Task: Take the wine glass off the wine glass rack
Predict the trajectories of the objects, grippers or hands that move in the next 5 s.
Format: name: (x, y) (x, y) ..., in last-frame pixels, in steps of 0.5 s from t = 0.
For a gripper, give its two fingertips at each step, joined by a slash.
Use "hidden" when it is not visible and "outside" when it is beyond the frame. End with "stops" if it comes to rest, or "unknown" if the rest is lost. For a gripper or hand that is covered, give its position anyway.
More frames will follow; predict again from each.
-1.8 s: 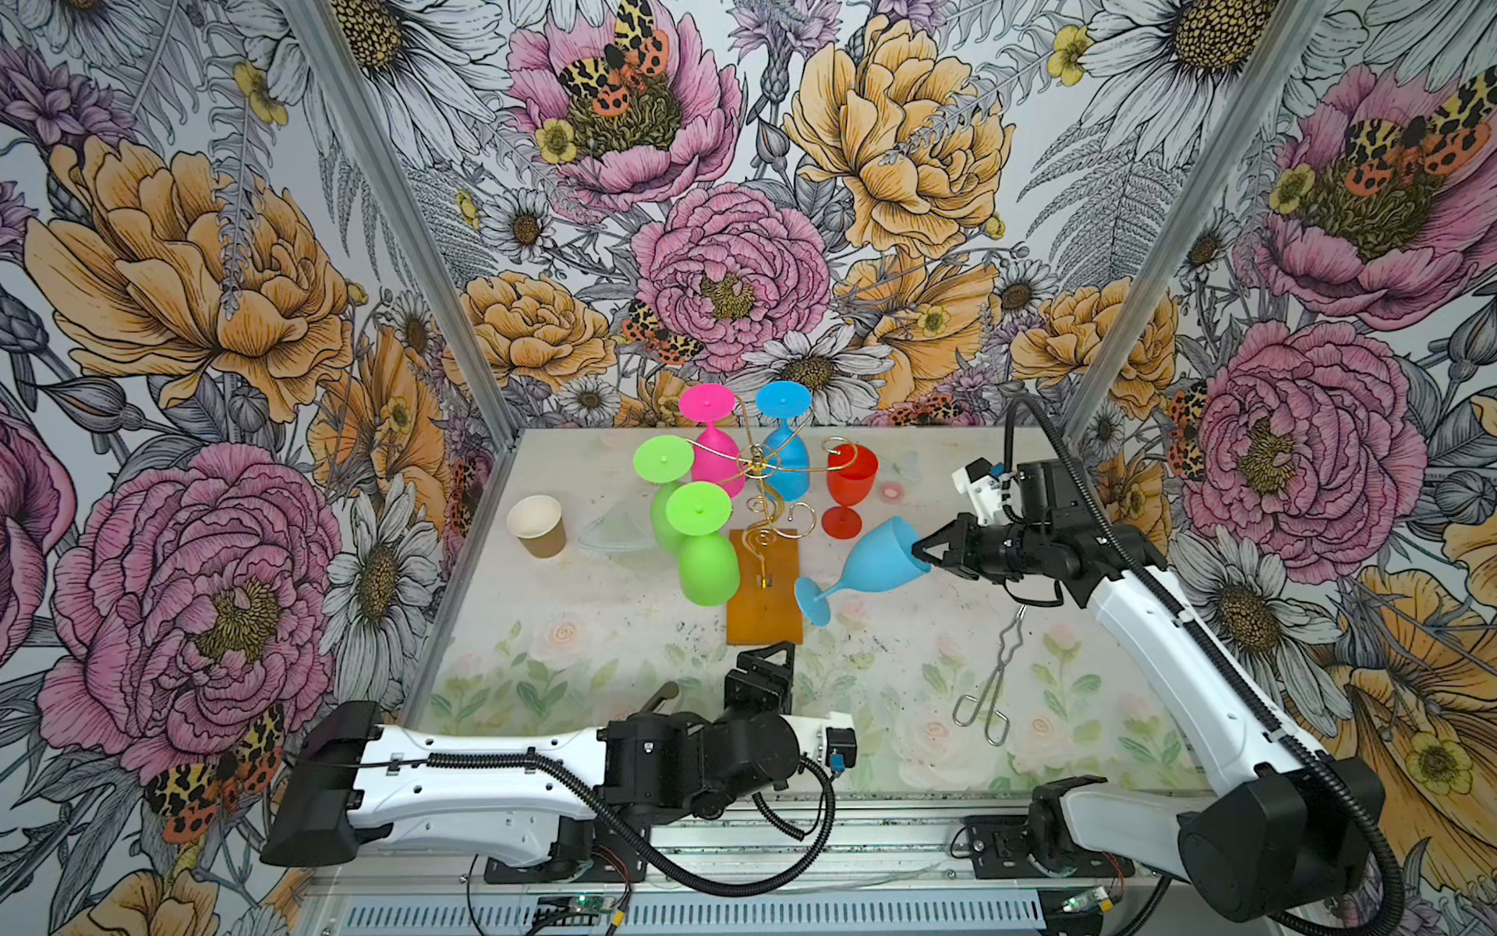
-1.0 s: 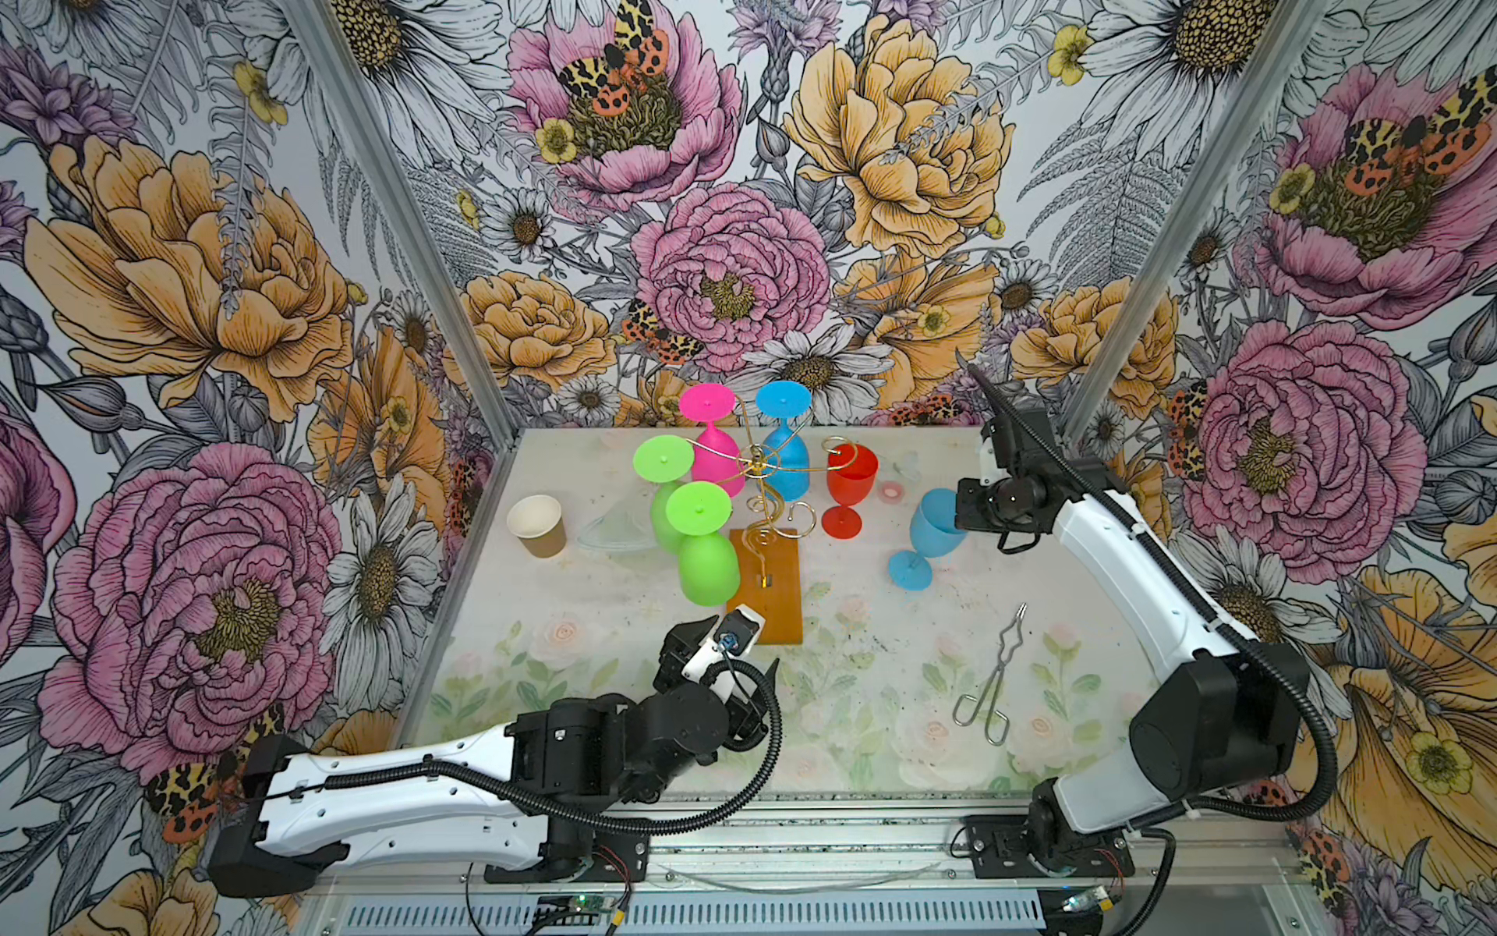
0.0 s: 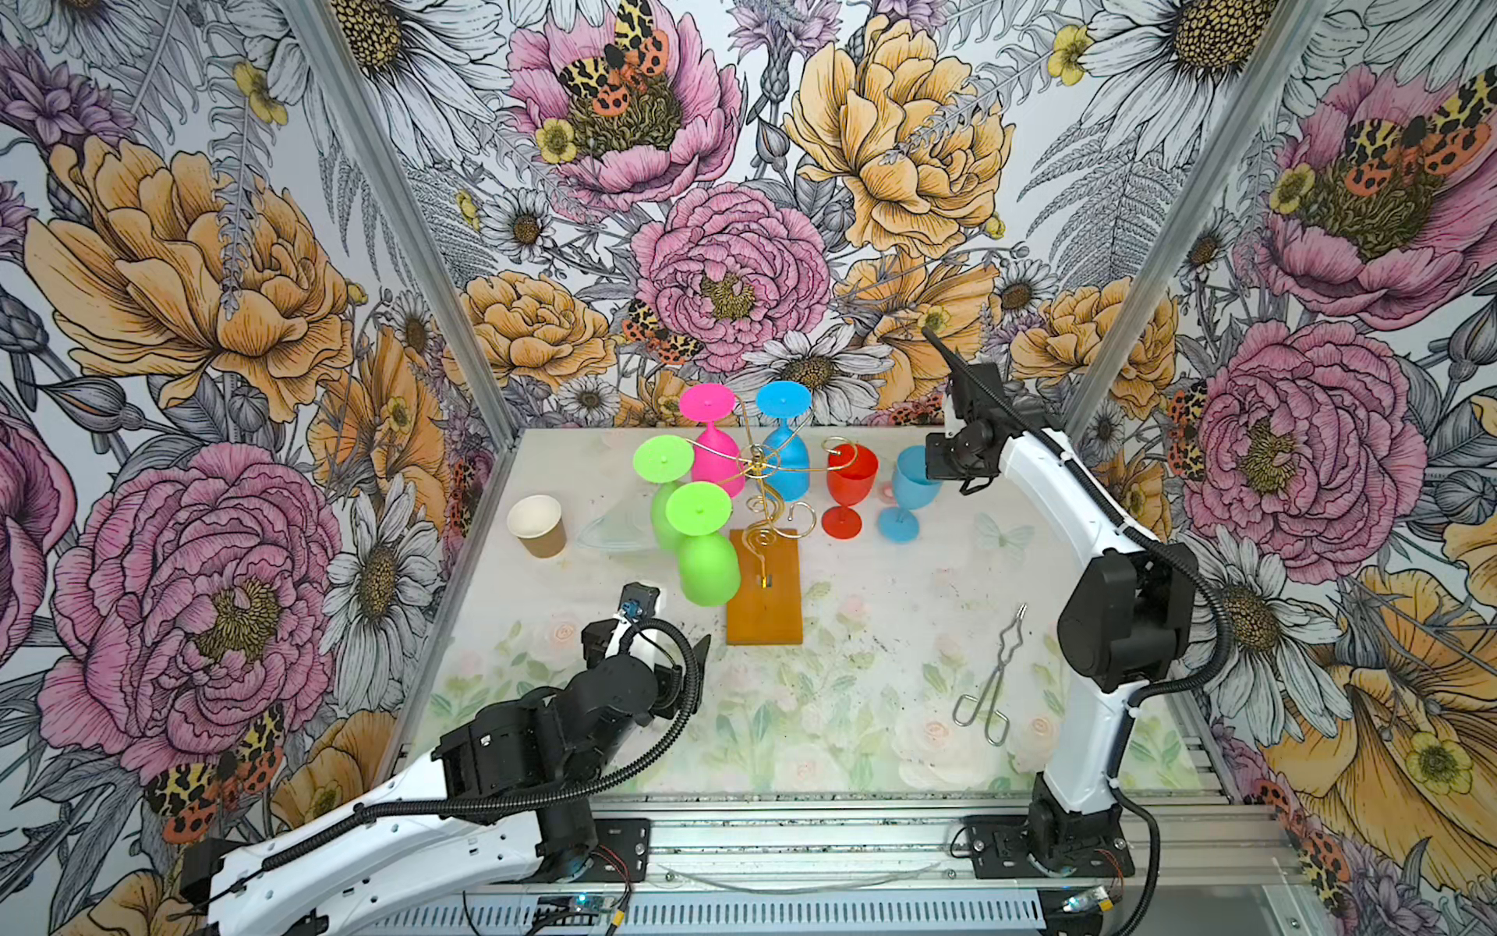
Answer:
robot's left gripper: (638, 618)/(708, 639) (636, 620)/(706, 642) (630, 620)/(699, 642) (629, 621)/(698, 642) (614, 622)/(684, 632) (613, 606)/(679, 602) (640, 570)/(687, 552) (654, 539)/(680, 520) (678, 525)/(692, 511) (682, 513)/(686, 509) (677, 507)/(679, 505)
robot's right gripper: (943, 465)/(944, 465) (925, 468)/(926, 468) (927, 466)/(927, 466) (925, 464)/(929, 464) (911, 463)/(947, 462) (911, 454)/(967, 457) (901, 527)/(945, 527) (899, 558)/(938, 556) stops

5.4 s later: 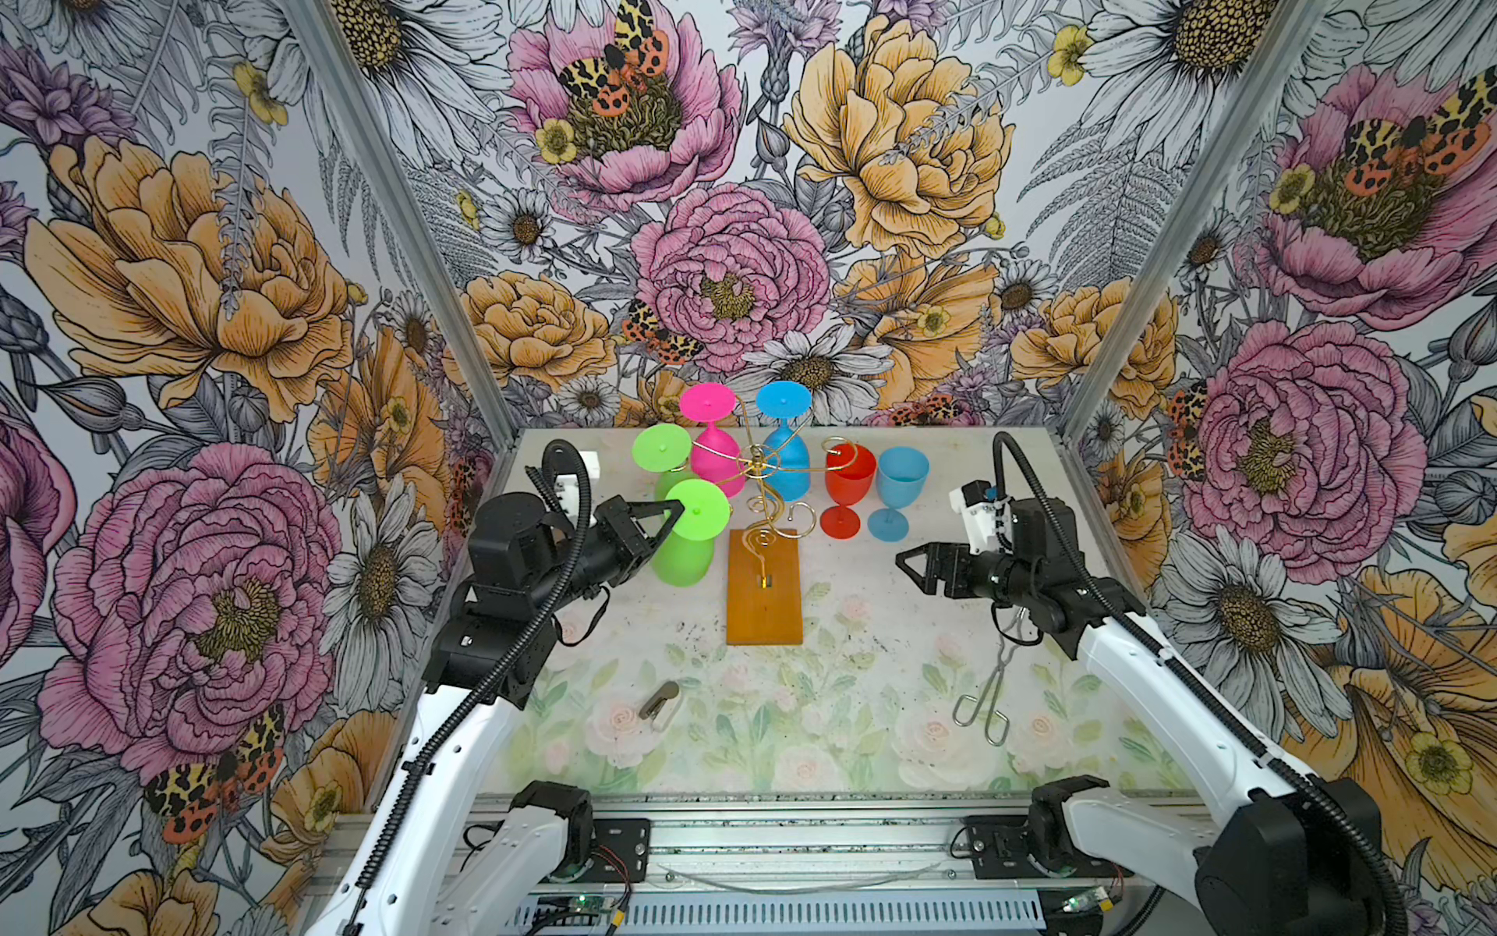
green wine glass: (690, 534) (692, 524) (701, 521) (709, 518) (722, 524) (736, 532) (745, 554) (781, 615) (816, 634) stops
robot's left gripper: (679, 507)/(680, 506) (676, 495)/(677, 493) (680, 492)/(681, 491) (694, 482)/(694, 481) (712, 487)/(713, 485) (729, 494)/(729, 493) (731, 518)/(732, 517) (772, 620)/(773, 621) (832, 678)/(834, 681) (850, 717)/(851, 720) (815, 721)/(815, 724)
robot's right gripper: (898, 559)/(935, 560) (897, 558)/(935, 560) (898, 556)/(935, 557) (898, 556)/(936, 557) (899, 557)/(936, 557) (901, 558)/(938, 559) (899, 560)/(935, 561) (884, 572)/(913, 579) (874, 572)/(900, 586) (868, 552)/(891, 568) (856, 543)/(876, 556)

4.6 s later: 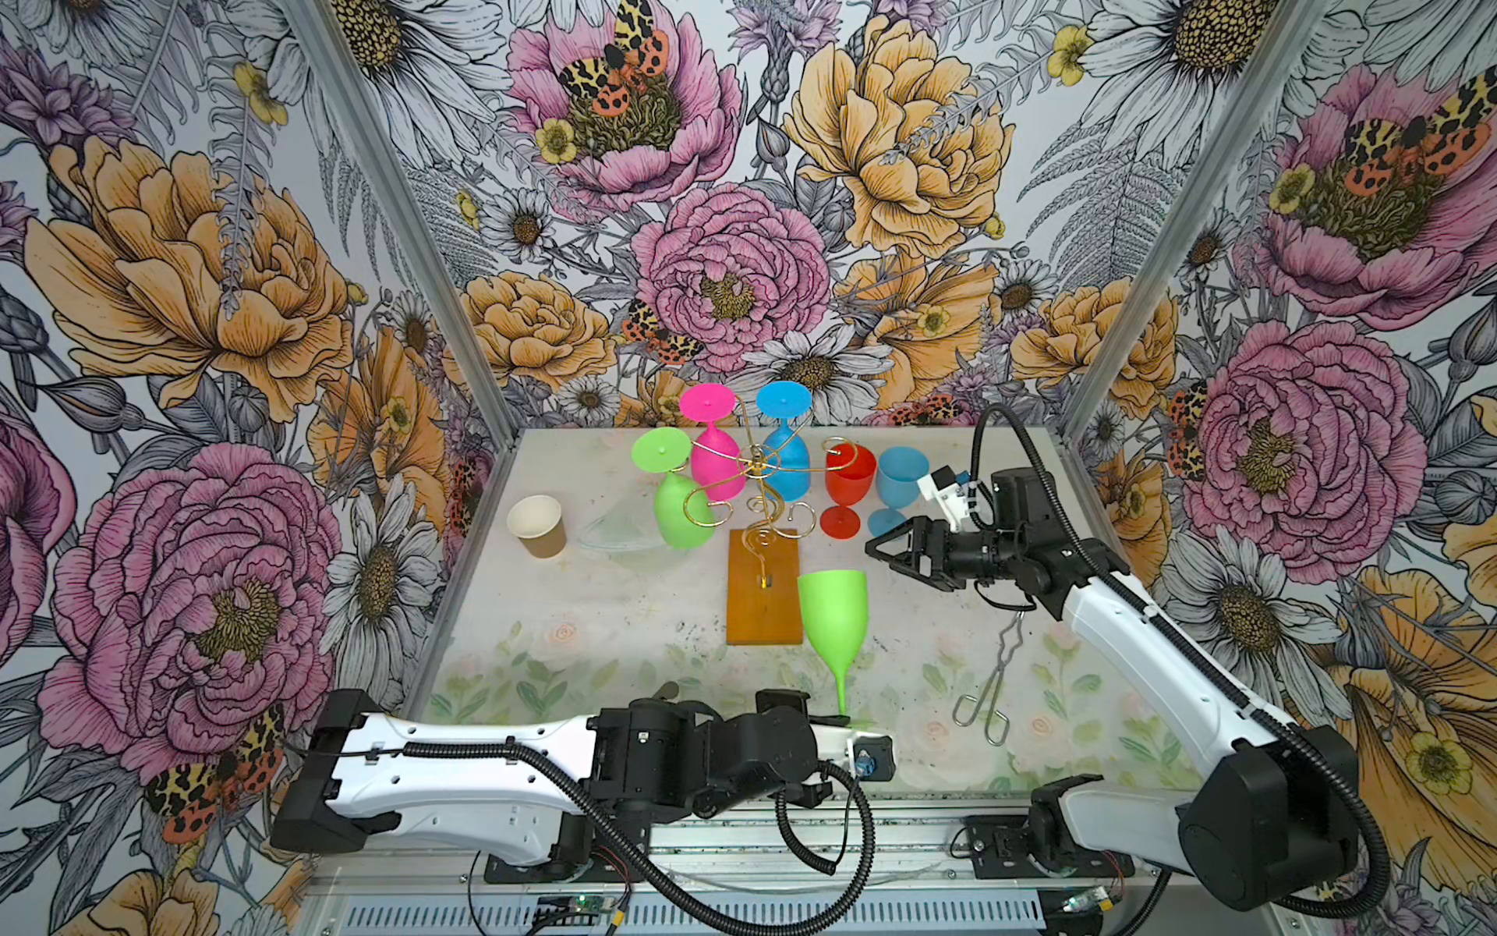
green wine glass: (835, 629) (824, 635) (808, 619) (800, 615) (798, 615) (805, 611) (840, 591) (863, 571) (872, 551) (859, 537) (851, 531)
robot's left gripper: (845, 719)/(846, 722) (811, 716)/(811, 718) (781, 696)/(780, 698) (759, 686)/(757, 688) (755, 685)/(754, 687) (760, 676)/(750, 686) (780, 669)/(770, 705) (730, 613)/(781, 656) (660, 586)/(723, 599) (593, 572)/(656, 564) (569, 562)/(629, 546)
robot's right gripper: (868, 548)/(890, 563) (852, 550)/(871, 562) (837, 578)/(851, 586) (831, 592)/(840, 596) (833, 595)/(836, 597) (836, 589)/(837, 590) (871, 571)/(872, 571) (915, 540)/(916, 540) (901, 528)/(901, 528) (888, 515)/(889, 515) (881, 505)/(882, 505)

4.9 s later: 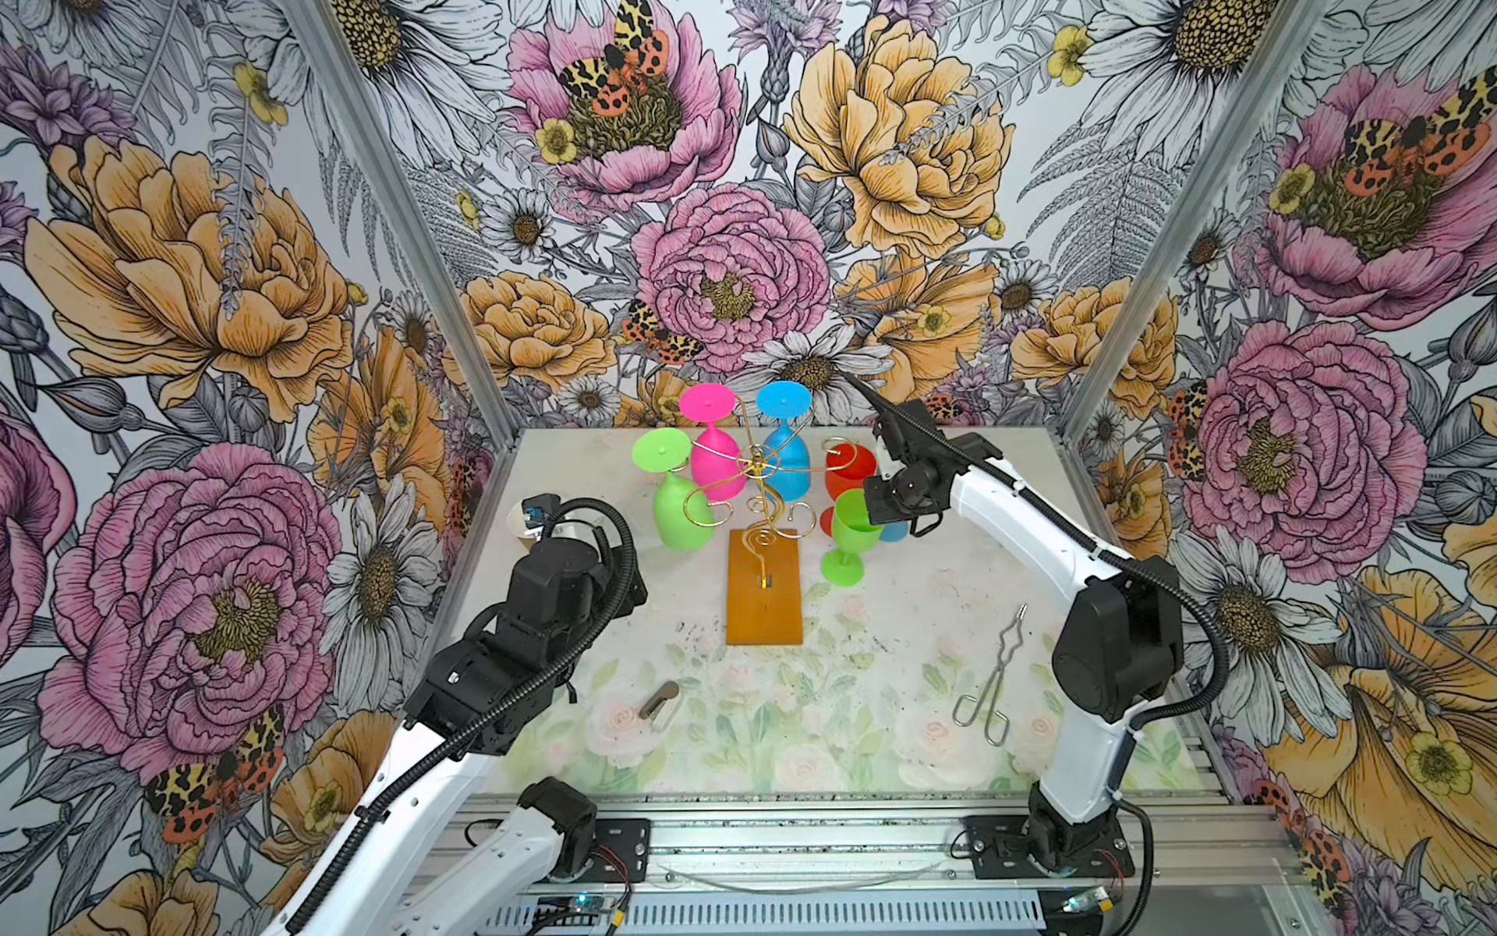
robot's left gripper: (572, 565)/(632, 549) (570, 556)/(627, 536) (576, 545)/(631, 524) (579, 527)/(633, 506) (581, 505)/(634, 482) (615, 471)/(648, 447) (642, 454)/(655, 439) (645, 444)/(647, 441) (646, 440)/(647, 439) (650, 440)/(651, 438) (673, 441)/(674, 439)
robot's right gripper: (882, 507)/(883, 507) (877, 501)/(878, 501) (868, 502)/(878, 500) (861, 505)/(868, 504) (860, 493)/(896, 489) (893, 518)/(938, 515) (894, 531)/(937, 529) stops

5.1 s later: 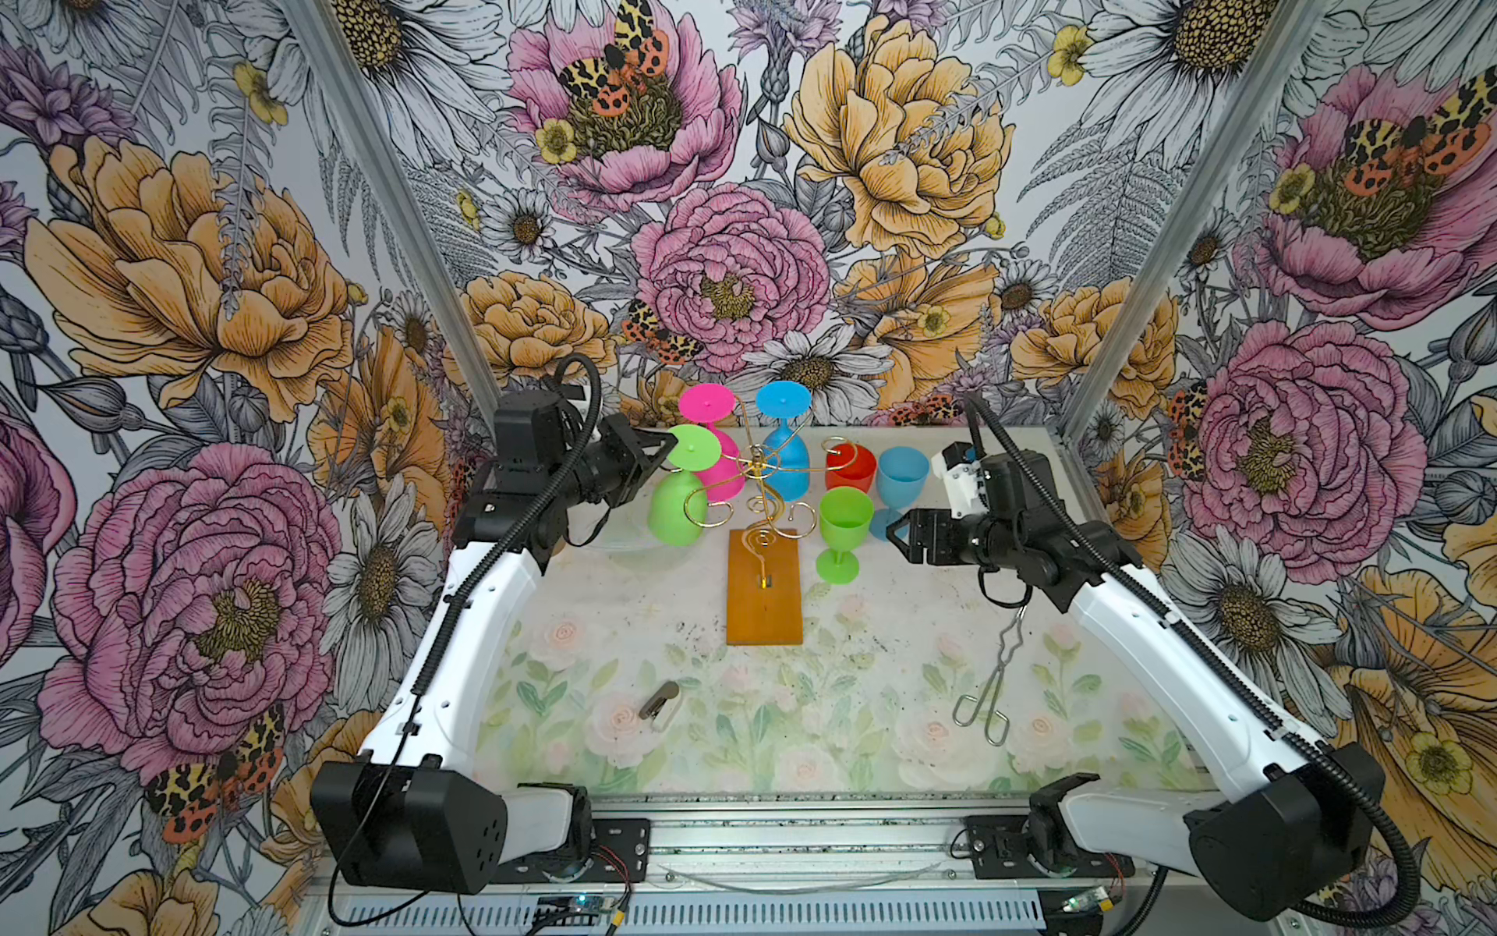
green wine glass: (681, 489) (688, 496) (648, 520) (634, 597) (745, 646) (798, 636) (826, 622) (816, 606) (819, 592) stops
robot's left gripper: (674, 441)/(674, 439) (677, 449)/(678, 447) (633, 477)/(634, 475) (635, 554)/(636, 552) (767, 650)/(769, 651) (833, 677)/(834, 680) (837, 703)/(837, 706) (803, 682)/(802, 684) (792, 663)/(791, 664) (787, 656)/(785, 658) (788, 651)/(779, 659)
robot's right gripper: (889, 531)/(931, 531) (887, 528)/(928, 529) (885, 529)/(925, 531) (884, 530)/(923, 531) (883, 543)/(922, 547) (883, 563)/(922, 567) (866, 534)/(901, 538) (846, 551)/(872, 555) (846, 562)/(861, 565) (849, 564)/(854, 565) (858, 561)/(859, 561)

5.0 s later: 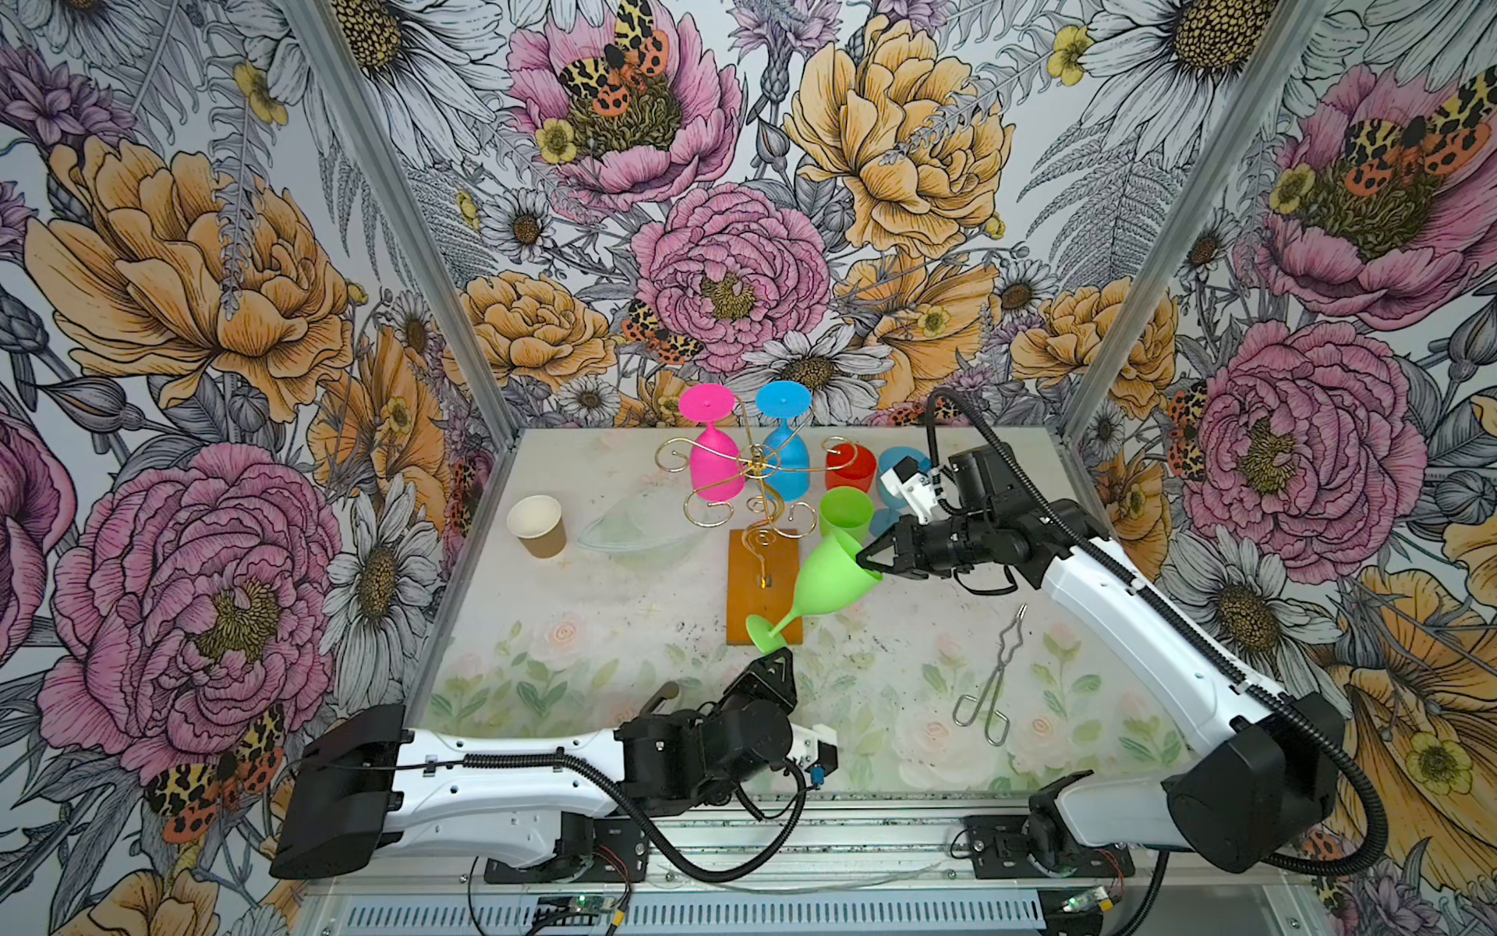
green wine glass: (821, 587) (858, 564) (907, 559) (901, 542) stops
robot's left gripper: (788, 651)/(779, 659) (801, 644)/(795, 680) (725, 602)/(784, 642) (629, 590)/(700, 602) (590, 599)/(659, 596) (573, 597)/(641, 588) stops
robot's right gripper: (858, 561)/(859, 561) (894, 543)/(895, 543) (944, 540)/(945, 540) (937, 512)/(937, 512) (927, 505)/(928, 505) (917, 507)/(930, 505) (920, 467)/(959, 467) (872, 389)/(899, 396) (809, 385)/(830, 393) (796, 390)/(810, 397) (797, 388)/(804, 391)

